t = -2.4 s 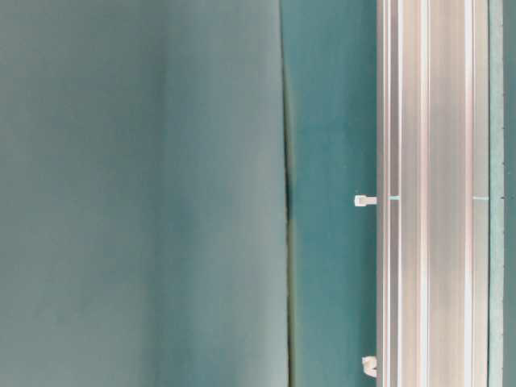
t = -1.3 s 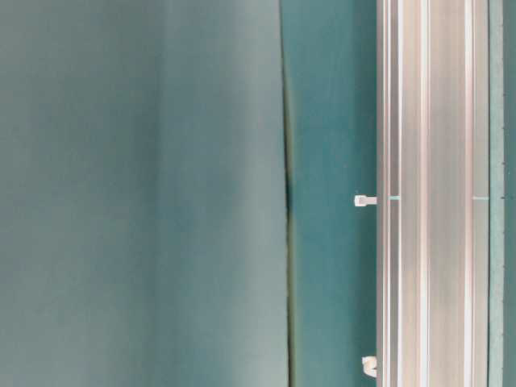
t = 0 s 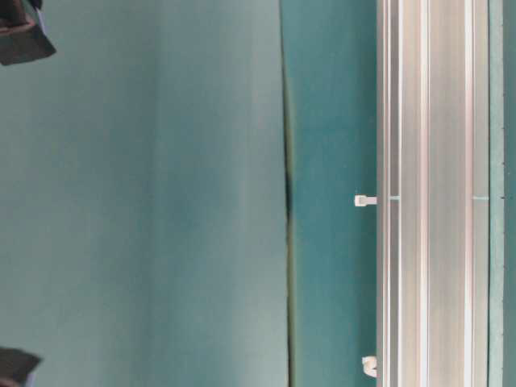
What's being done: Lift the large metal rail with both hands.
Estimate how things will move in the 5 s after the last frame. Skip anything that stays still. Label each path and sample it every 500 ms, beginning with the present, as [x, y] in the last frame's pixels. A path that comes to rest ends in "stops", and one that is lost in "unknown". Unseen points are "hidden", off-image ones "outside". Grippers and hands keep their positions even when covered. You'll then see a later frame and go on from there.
large metal rail: [433, 195] [433, 195] [433, 195] [433, 195] [433, 195] [430, 195] [354, 194] [179, 191] [47, 187] hidden hidden

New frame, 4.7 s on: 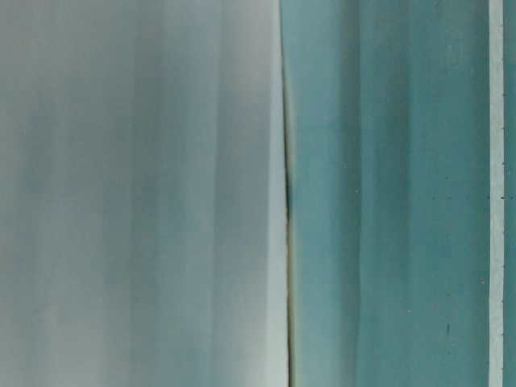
large metal rail: hidden hidden hidden hidden hidden [66, 187] [203, 190] [316, 193] [380, 196] [411, 198] [422, 195]

